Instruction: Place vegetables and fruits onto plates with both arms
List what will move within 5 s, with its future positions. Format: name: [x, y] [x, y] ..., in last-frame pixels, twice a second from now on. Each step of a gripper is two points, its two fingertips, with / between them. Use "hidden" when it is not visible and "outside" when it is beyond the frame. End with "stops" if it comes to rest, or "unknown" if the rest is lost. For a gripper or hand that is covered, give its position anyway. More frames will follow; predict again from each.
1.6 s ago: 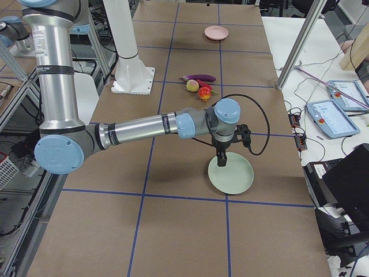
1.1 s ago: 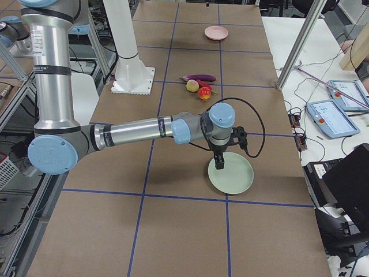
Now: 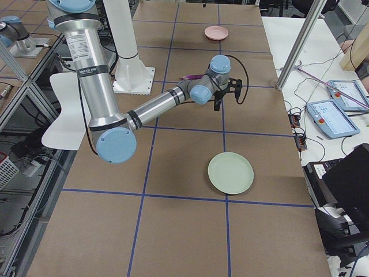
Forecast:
red pomegranate: hidden hidden [205, 93] [205, 93] [205, 93] [208, 91] [213, 90] [222, 102] [233, 140] [233, 165] [226, 179]
robot's left gripper: [205, 5]/[203, 9] [204, 5]/[203, 9] [205, 5]/[203, 9] [205, 5]/[203, 9] [205, 5]/[203, 9] [205, 5]/[203, 9] [206, 5]/[205, 8] [207, 13]/[208, 16] [208, 31]/[210, 34] [208, 50]/[209, 55] [205, 65]/[205, 70]
robot's right gripper: [219, 95]/[217, 110] [213, 78]/[208, 90] [208, 80]/[202, 91] [207, 84]/[202, 94] [208, 86]/[202, 96] [208, 88]/[203, 97] [217, 85]/[212, 94] [234, 101]/[230, 111] [241, 134]/[239, 145] [236, 159]/[236, 172] [236, 156]/[236, 171]

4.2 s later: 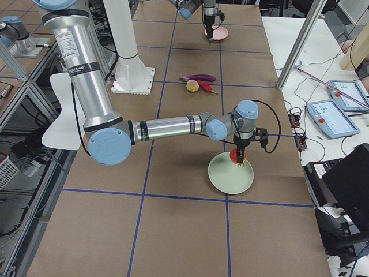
red pomegranate: [238, 156] [230, 171] [225, 182] [227, 183] stops
purple eggplant: [199, 78] [199, 78] [199, 78] [199, 78] [199, 78] [200, 76] [216, 49] [222, 37] [222, 34] [221, 31] [221, 30]
robot's left gripper: [208, 40]/[209, 44] [207, 58]/[208, 63] [202, 68]/[200, 74] [197, 72]/[195, 78] [195, 76]/[193, 82] [194, 77]/[193, 81] [211, 52]/[212, 54] [216, 31]/[216, 32] [217, 27]/[216, 29] stops
robot's right gripper: [239, 147]/[239, 160] [235, 160]/[235, 176] [236, 151]/[237, 167] [235, 147]/[235, 163] [234, 147]/[235, 162] [233, 135]/[232, 150] [223, 100]/[219, 112] [210, 83]/[204, 94] [201, 78]/[195, 89] [199, 76]/[193, 87] [195, 77]/[189, 87]

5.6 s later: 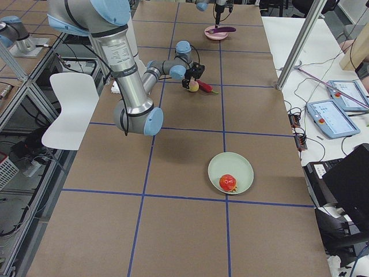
yellow-pink peach: [193, 86] [193, 86] [202, 88] [217, 92] [230, 99] [236, 125] [237, 147] [229, 160] [223, 170] [220, 170] [220, 170]
red chili pepper: [206, 87] [206, 87] [206, 87] [206, 87] [206, 87] [206, 87] [208, 83] [213, 72] [216, 59] [215, 43] [216, 40]
robot's left gripper: [215, 24]/[215, 29] [216, 24]/[216, 30] [215, 35]/[215, 40] [211, 54]/[212, 60] [207, 69]/[207, 75] [204, 79]/[203, 86] [204, 84]/[202, 91] [208, 84]/[207, 86] [214, 60]/[214, 62] [213, 43]/[214, 45] [212, 35]/[212, 37]
robot's right gripper: [194, 78]/[188, 88] [195, 79]/[189, 89] [194, 80]/[189, 88] [207, 76]/[201, 84] [231, 90]/[225, 100] [243, 120]/[239, 130] [239, 142]/[236, 153] [233, 157]/[230, 169] [230, 160]/[228, 175] [232, 149]/[230, 164] [233, 140]/[232, 155]

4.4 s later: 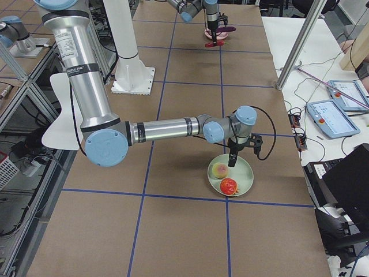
red chili pepper: [215, 44] [215, 41] [216, 38] stops
robot's left gripper: [213, 46]/[214, 48] [212, 36]/[212, 38] [214, 31]/[214, 34] [214, 26]/[215, 33] [212, 17]/[211, 22] [212, 9]/[210, 14] [212, 8]/[210, 13] [213, 7]/[212, 12] [213, 7]/[212, 12] [210, 6]/[209, 10] [208, 2]/[208, 6]
robot's right gripper: [232, 151]/[230, 166] [233, 141]/[232, 156] [233, 140]/[232, 155] [232, 139]/[231, 154] [230, 143]/[229, 160] [225, 155]/[225, 174] [213, 157]/[213, 177] [213, 152]/[213, 171] [216, 147]/[216, 166] stops

